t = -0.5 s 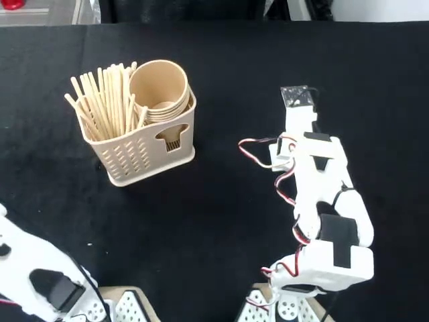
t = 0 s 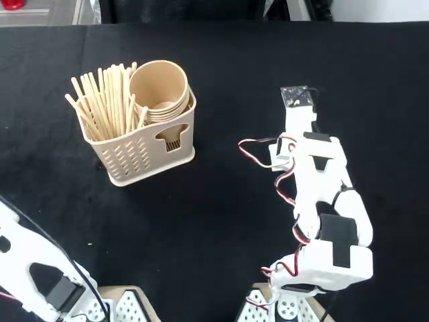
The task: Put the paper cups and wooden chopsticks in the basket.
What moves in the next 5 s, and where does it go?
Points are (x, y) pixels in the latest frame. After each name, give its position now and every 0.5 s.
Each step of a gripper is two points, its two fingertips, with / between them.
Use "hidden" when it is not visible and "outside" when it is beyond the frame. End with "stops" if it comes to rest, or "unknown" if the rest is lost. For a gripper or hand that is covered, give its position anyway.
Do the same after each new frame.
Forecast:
wooden chopstick: hidden hidden hidden hidden hidden hidden hidden hidden (18, 52) (56, 63) (93, 102)
left gripper: outside outside outside outside outside outside outside outside (33, 75)/(38, 70) (75, 95)/(83, 91) (86, 114)/(101, 109)

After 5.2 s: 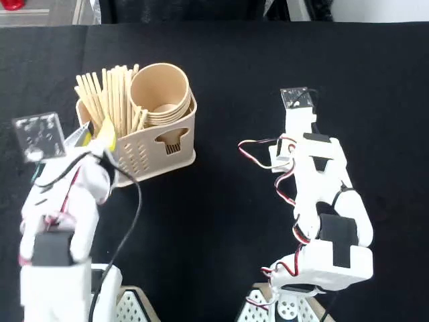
wooden chopstick: (108, 118) (109, 119) (110, 121) (111, 122) (113, 123) (117, 125) (121, 126) (125, 128) stops
left gripper: (90, 121)/(108, 116) (84, 150)/(98, 146) (78, 179)/(88, 176) (71, 208)/(78, 207) (73, 209)/(80, 207) stops
right gripper: (288, 139)/(294, 139) (286, 146)/(293, 146) (285, 153)/(291, 152) (283, 160)/(290, 159) (276, 184)/(282, 183) (276, 191)/(283, 190) (276, 198)/(283, 197) (277, 205)/(284, 204) stops

